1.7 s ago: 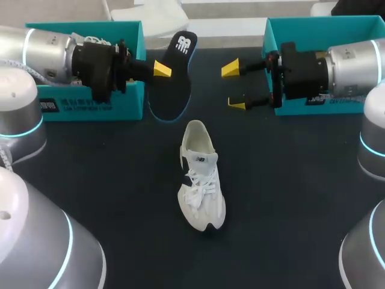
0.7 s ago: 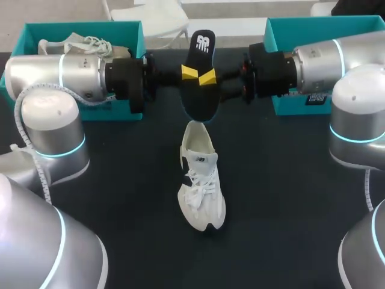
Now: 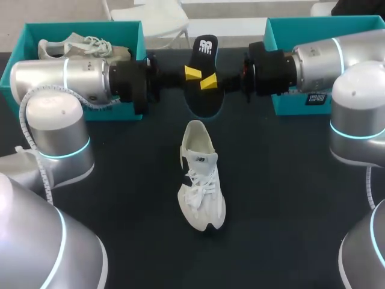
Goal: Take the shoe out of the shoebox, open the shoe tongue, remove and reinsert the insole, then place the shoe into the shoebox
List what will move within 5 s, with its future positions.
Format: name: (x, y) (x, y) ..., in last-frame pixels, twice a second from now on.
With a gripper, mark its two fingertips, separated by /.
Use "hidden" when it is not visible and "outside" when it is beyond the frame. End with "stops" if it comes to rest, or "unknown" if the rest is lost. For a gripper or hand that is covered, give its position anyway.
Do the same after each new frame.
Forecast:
black insole with white logo: (204, 78) (208, 76) (211, 69) (214, 61) (215, 61) (212, 57) (200, 68) (198, 73) (196, 82) (194, 94) (195, 105)
robot's left gripper: (200, 78)/(200, 80) (195, 69)/(195, 85) (171, 68)/(168, 100) (162, 71)/(159, 108) (162, 72)/(158, 109) (149, 90)/(143, 124) (155, 117)/(151, 150) (160, 126)/(156, 157) (169, 129)/(167, 158) (172, 128)/(171, 157) (174, 129)/(173, 157)
robot's right gripper: (201, 90)/(201, 91) (203, 88)/(203, 89) (210, 86)/(211, 87) (211, 80)/(211, 80) (212, 80)/(212, 80) (210, 83)/(211, 82) (199, 93)/(200, 93) (195, 97)/(195, 97) (195, 106)/(195, 106) (193, 117)/(193, 117) (193, 129)/(193, 128)

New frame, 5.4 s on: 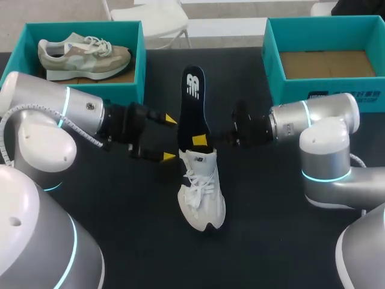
black insole with white logo: (195, 119) (196, 121) (197, 123) (198, 125) (198, 129) (198, 130) (198, 138) (198, 143) (198, 147) (197, 155) (198, 155)
robot's right gripper: (193, 143)/(193, 143) (195, 145)/(195, 145) (194, 139)/(195, 136) (196, 143)/(196, 143) (197, 148)/(197, 148) (197, 140)/(198, 138) (197, 150)/(197, 150) (197, 147)/(198, 145) (197, 141)/(197, 140) (194, 153)/(194, 153) (196, 142)/(196, 141)

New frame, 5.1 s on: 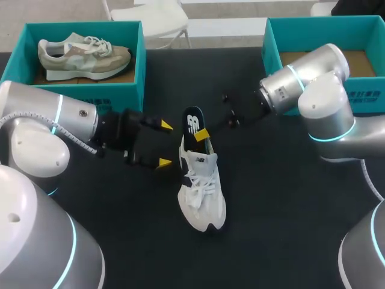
black insole with white logo: (198, 155) (198, 162) (199, 167) (200, 169) (201, 173) (201, 175) (201, 175) (201, 177) (205, 177) stops
robot's left gripper: (171, 134)/(170, 163) (171, 135)/(170, 164) (171, 135)/(170, 164) (170, 135)/(169, 163) (170, 136)/(169, 165) (170, 136)/(169, 164) (170, 136)/(168, 165) (169, 136)/(168, 164) (169, 136)/(168, 164) (169, 135)/(169, 164) (162, 132)/(161, 161)
robot's right gripper: (196, 141)/(196, 140) (194, 151)/(194, 151) (195, 151)/(196, 150) (194, 145)/(194, 145) (194, 155)/(194, 155) (197, 148)/(198, 147) (197, 139)/(197, 138) (195, 146)/(195, 146) (193, 143)/(194, 142) (190, 137)/(191, 136) (191, 117)/(193, 114)

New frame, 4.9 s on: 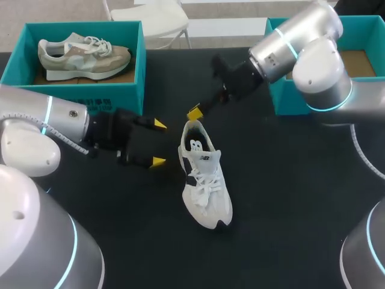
robot's left gripper: (164, 133)/(164, 162) (147, 124)/(146, 154) (127, 112)/(124, 141) (125, 109)/(121, 138) stops
robot's right gripper: (190, 120)/(191, 117) (201, 122)/(202, 122) (204, 124)/(204, 124) (204, 122)/(204, 122) (204, 124)/(204, 124) (208, 128)/(208, 128) (209, 127)/(209, 127) (195, 143)/(195, 143) (193, 151)/(193, 151) (203, 154)/(203, 154) (203, 159)/(203, 159)

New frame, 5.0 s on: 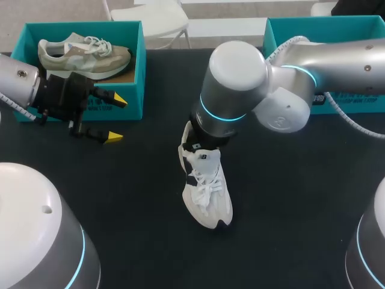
robot's right gripper: (203, 159)/(203, 159) (202, 145)/(202, 145) (197, 146)/(197, 146) (196, 148)/(196, 148) (201, 152)/(201, 152) (195, 159)/(210, 156) (183, 161)/(213, 156) (187, 158)/(217, 153) (187, 159)/(218, 152) (188, 148)/(220, 142) (185, 156)/(220, 153)

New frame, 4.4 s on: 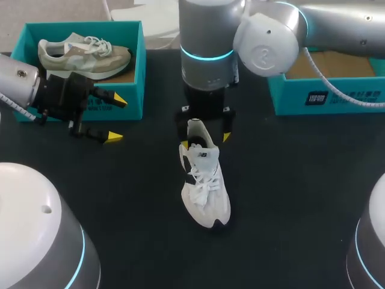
robot's right gripper: (188, 148)/(220, 142) (186, 152)/(222, 148) (187, 171)/(215, 170) (193, 166)/(214, 165) (198, 160)/(212, 159) (199, 157)/(213, 155) (197, 151)/(209, 150) (200, 147)/(210, 145) (195, 145)/(204, 144) (197, 143)/(208, 141) (199, 147)/(209, 144)

